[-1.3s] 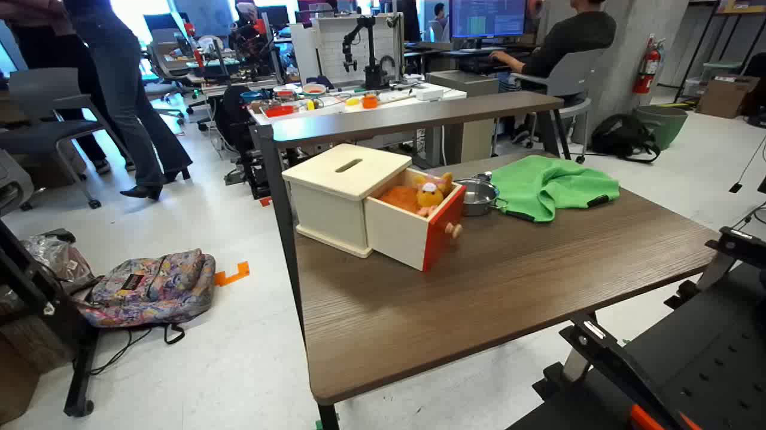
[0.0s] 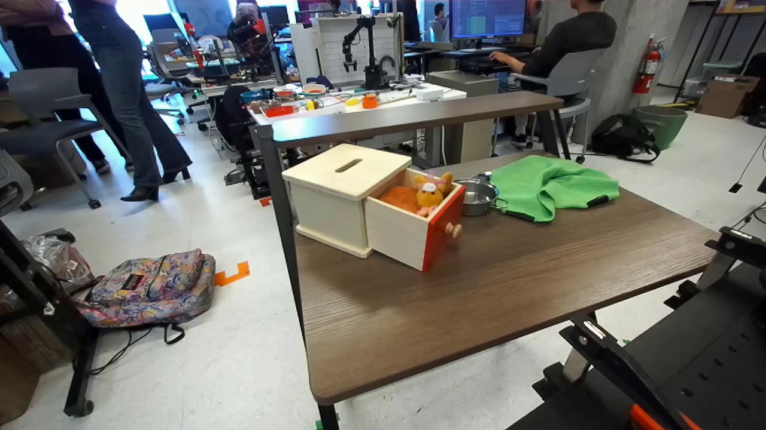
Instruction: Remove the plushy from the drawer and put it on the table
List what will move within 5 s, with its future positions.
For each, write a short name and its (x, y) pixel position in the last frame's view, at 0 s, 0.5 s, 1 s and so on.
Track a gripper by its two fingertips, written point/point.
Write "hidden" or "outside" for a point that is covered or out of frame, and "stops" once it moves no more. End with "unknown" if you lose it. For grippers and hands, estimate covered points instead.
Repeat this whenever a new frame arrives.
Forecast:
orange plush toy: (432, 195) (432, 195) (432, 195) (432, 195) (432, 195) (432, 195) (431, 195) (429, 196) (427, 195) (431, 184) (438, 166)
gripper: outside (611, 10)/outside (515, 97)/(465, 103) (487, 147)/(441, 161) (473, 162)/(431, 180) (468, 172)/(427, 190) (458, 183)/(422, 199) (446, 190)/(432, 197) (440, 200)/(437, 201) (436, 196)/(433, 197) (423, 166)/(421, 167)

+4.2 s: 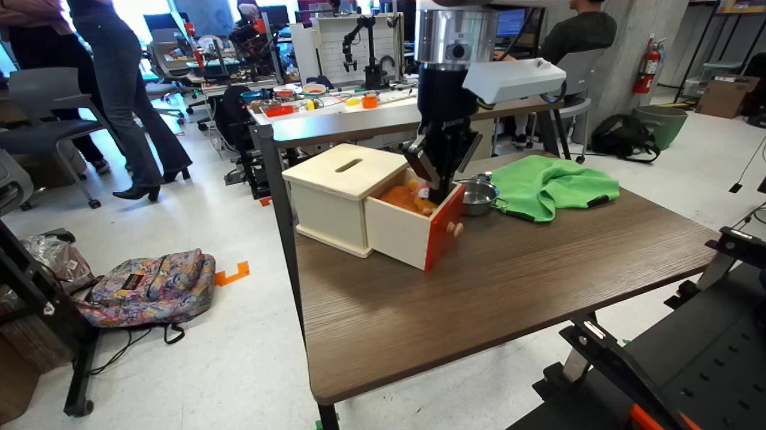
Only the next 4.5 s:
orange plush toy: (426, 195) (434, 177) (441, 159) (464, 147) (547, 161) (589, 195) (592, 226) (593, 235) stops
gripper: (439, 200)/(437, 201) (429, 186)/(427, 187) (428, 153)/(425, 153) (480, 147)/(477, 148) (573, 161)/(571, 162) (610, 190)/(608, 191) (610, 232)/(607, 233) (606, 241)/(604, 242) (609, 231)/(590, 237) (589, 173)/(548, 181)

